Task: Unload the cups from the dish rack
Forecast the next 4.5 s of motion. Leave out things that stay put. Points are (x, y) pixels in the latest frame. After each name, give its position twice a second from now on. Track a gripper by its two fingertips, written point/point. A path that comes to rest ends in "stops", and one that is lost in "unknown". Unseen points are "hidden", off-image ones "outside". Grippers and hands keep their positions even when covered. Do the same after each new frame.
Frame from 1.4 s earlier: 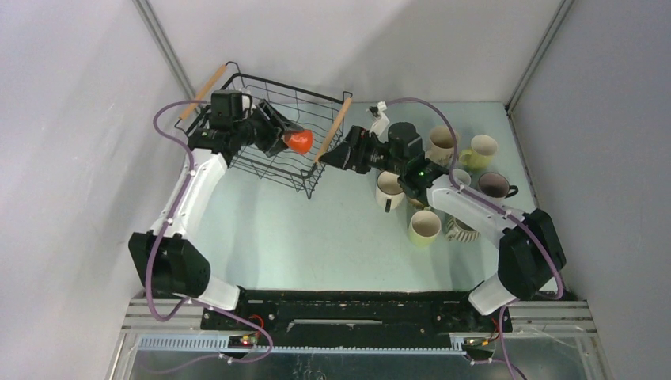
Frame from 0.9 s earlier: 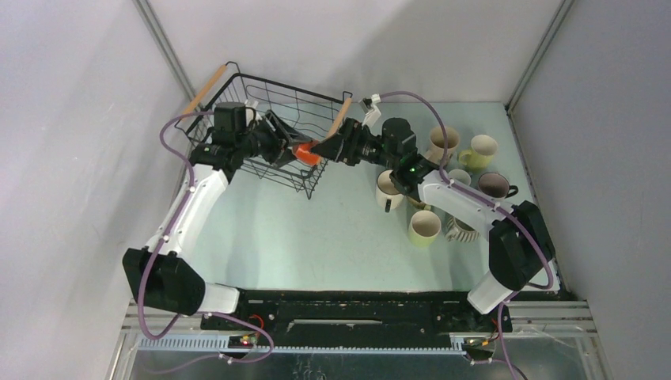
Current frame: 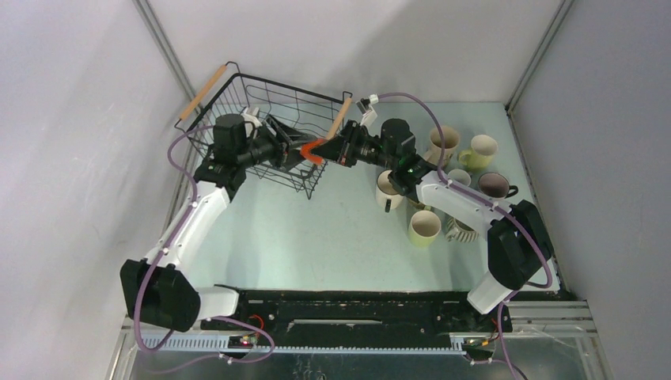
small orange cup: (312, 152) (326, 163) (361, 179) (378, 217) (385, 229) stops
robot's left gripper: (312, 153)/(316, 139) (312, 165)/(321, 144) (298, 171)/(313, 157) (293, 172)/(312, 163) (291, 174)/(311, 165) (291, 174)/(311, 165) (291, 174)/(312, 165) (291, 174)/(312, 166) (298, 179)/(322, 178) (292, 176)/(317, 177)
robot's right gripper: (311, 152)/(312, 152) (317, 155)/(317, 155) (357, 181)/(357, 181) (369, 222)/(369, 222) (376, 234)/(376, 234) (381, 236)/(381, 236) (377, 238)/(388, 235) (368, 225)/(391, 219) (369, 200)/(399, 195) (378, 189)/(404, 183)

